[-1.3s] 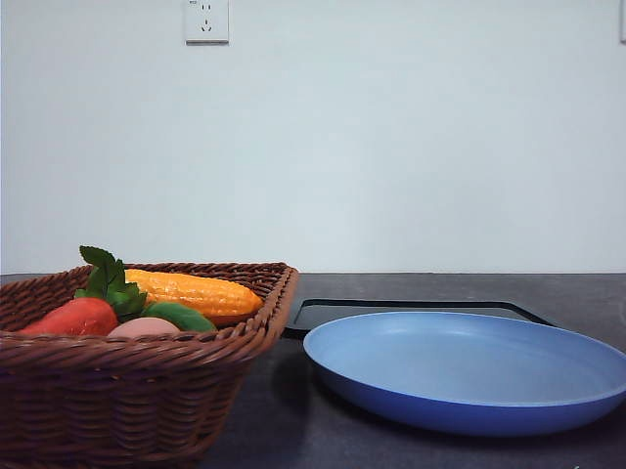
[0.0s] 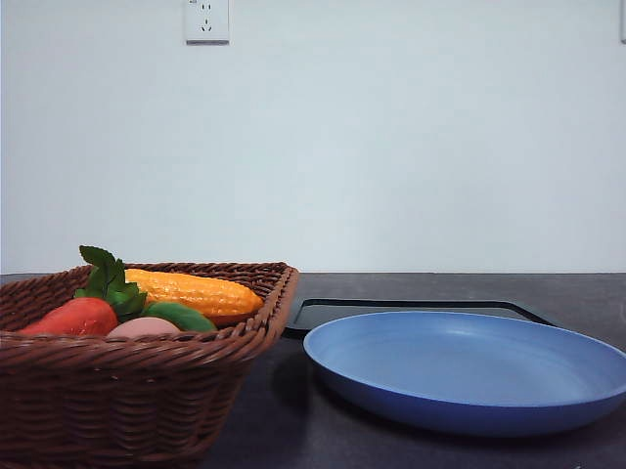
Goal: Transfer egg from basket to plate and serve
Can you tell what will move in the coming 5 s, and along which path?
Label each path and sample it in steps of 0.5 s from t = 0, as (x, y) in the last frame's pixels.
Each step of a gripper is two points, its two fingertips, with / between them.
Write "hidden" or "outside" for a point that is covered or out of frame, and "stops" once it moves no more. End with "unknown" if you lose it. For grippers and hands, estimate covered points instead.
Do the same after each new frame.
pinkish-brown egg: (144, 343) (144, 343) (144, 343) (144, 343) (144, 343) (144, 343) (144, 343) (144, 343) (141, 343) (132, 338) (238, 165)
blue plate: (468, 371) (468, 371) (468, 371) (468, 371) (475, 377) (490, 331) (502, 245) (503, 234) (503, 234) (500, 232) (479, 226)
robot's left gripper: outside (55, 147)/(56, 147) (73, 162)/(104, 133) (80, 161)/(112, 131) (79, 163)/(113, 130) (84, 176)/(126, 127) (93, 251)/(150, 215) (113, 338)/(176, 318) (120, 375)/(176, 361) (136, 373)/(160, 367) (244, 157)/(264, 144)
robot's right gripper: outside outside (607, 300)/outside (571, 348)/(594, 363) (572, 358)/(572, 358) (601, 299)/(601, 299) (616, 212)/(616, 212) (617, 211)/(617, 211) (617, 211)/(617, 211) (616, 210)/(616, 210) (599, 205)/(599, 205)

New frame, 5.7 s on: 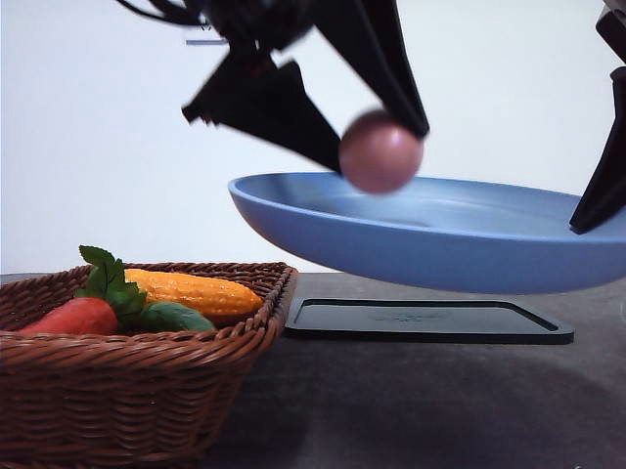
pinkish-brown egg: (380, 152) (402, 197) (425, 246) (429, 272) (407, 266) (378, 296) (368, 295) (369, 298) (371, 298) stops
blue plate: (442, 233) (441, 252) (441, 273) (434, 280) (419, 268) (409, 303) stops
robot's left gripper: (386, 162)/(409, 146) (382, 230)/(429, 207) (375, 189)/(436, 152) (259, 15)/outside outside outside outside outside (88, 93)/(88, 93) (41, 65)/(41, 65) (35, 55)/(35, 55)
robot's right gripper: (561, 220)/(561, 220) (564, 222)/(564, 222) (570, 232)/(570, 232) (539, 247)/(539, 247) (499, 250)/(499, 250) (482, 312)/(483, 312) (478, 299)/(494, 310) (516, 153)/(516, 153) (481, 9)/(481, 9) (533, 51)/(533, 51) (532, 51)/(532, 51)

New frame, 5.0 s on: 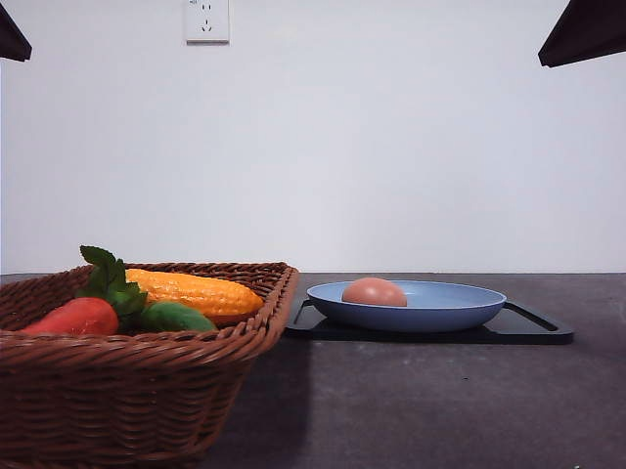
robot's left gripper: (35, 54)/(35, 54) outside outside outside stops
robot's right gripper: (532, 51)/(532, 51) (533, 50)/(533, 50) (532, 51)/(532, 51) (532, 51)/(532, 51) (532, 51)/(532, 51) (533, 51)/(533, 51) (621, 15)/(621, 15) outside outside stops

